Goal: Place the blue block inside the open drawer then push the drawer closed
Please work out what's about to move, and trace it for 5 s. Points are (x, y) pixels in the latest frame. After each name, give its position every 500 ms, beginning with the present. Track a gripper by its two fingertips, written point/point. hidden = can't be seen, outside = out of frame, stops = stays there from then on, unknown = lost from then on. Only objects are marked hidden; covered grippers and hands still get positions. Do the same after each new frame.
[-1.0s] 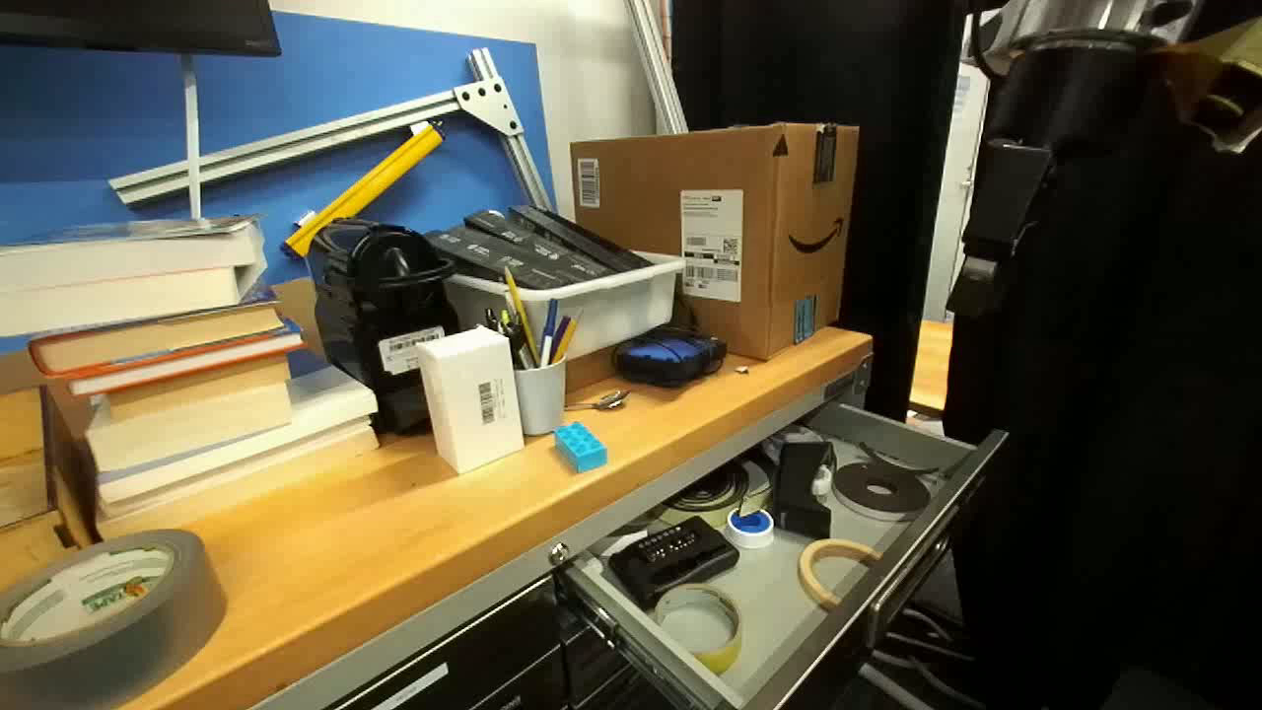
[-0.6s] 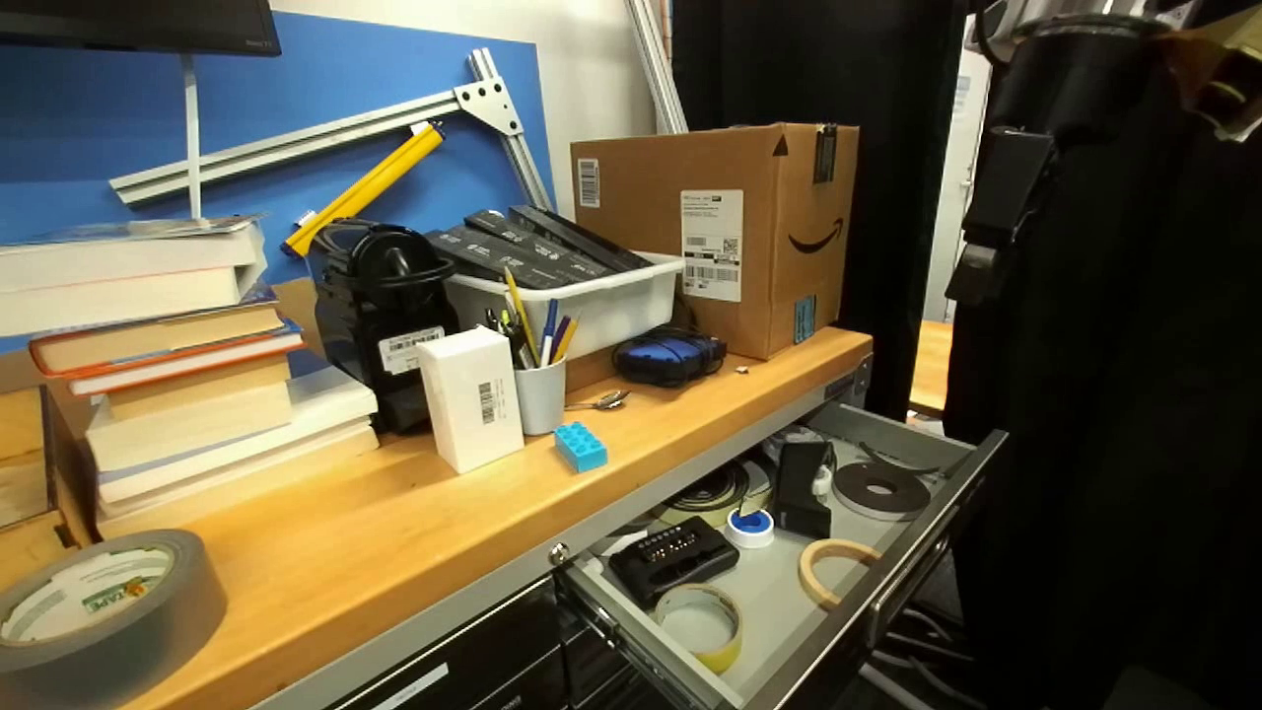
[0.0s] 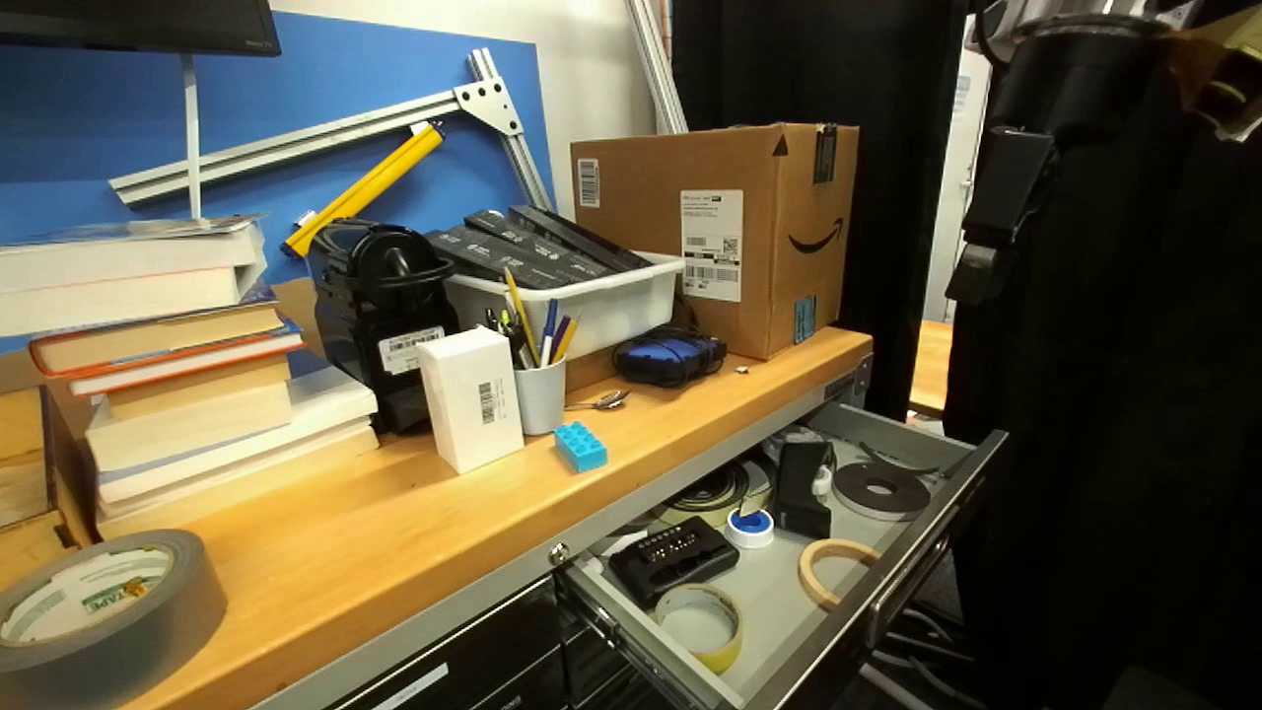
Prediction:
blue toy block: (580, 446) (580, 446) (580, 446) (580, 446) (580, 446) (580, 446) (580, 446) (600, 447) (637, 471) (687, 516) (736, 560)
gripper: (984, 296)/(964, 303) (983, 301)/(963, 309) (918, 335)/(884, 358) (793, 385)/(744, 418) (700, 413)/(641, 443) (651, 441)/(589, 471) (632, 447)/(568, 478) (611, 452)/(582, 466) (701, 455)/(676, 468) (824, 510)/(800, 523) (845, 529)/(797, 560)

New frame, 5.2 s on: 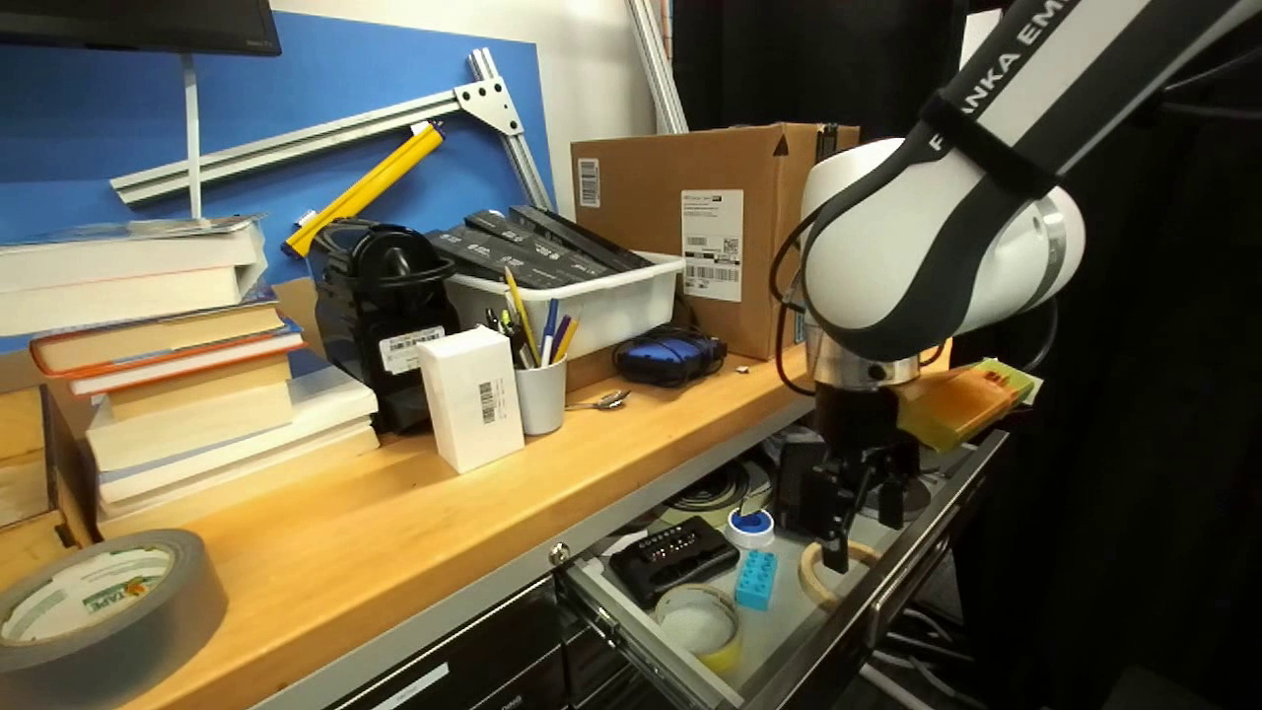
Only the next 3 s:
blue toy block: (755, 578) (755, 578) (742, 570) (693, 537) (659, 517) hidden hidden
grey metal drawer with black front: (785, 548) (785, 548) (772, 543) (726, 526) (697, 516) stops
gripper: (888, 527)/(838, 568) (998, 563)/(965, 617) (944, 587)/(895, 638) (838, 547)/(773, 582) (778, 463)/(713, 488) (760, 486)/(693, 512) (780, 604)/(713, 651)

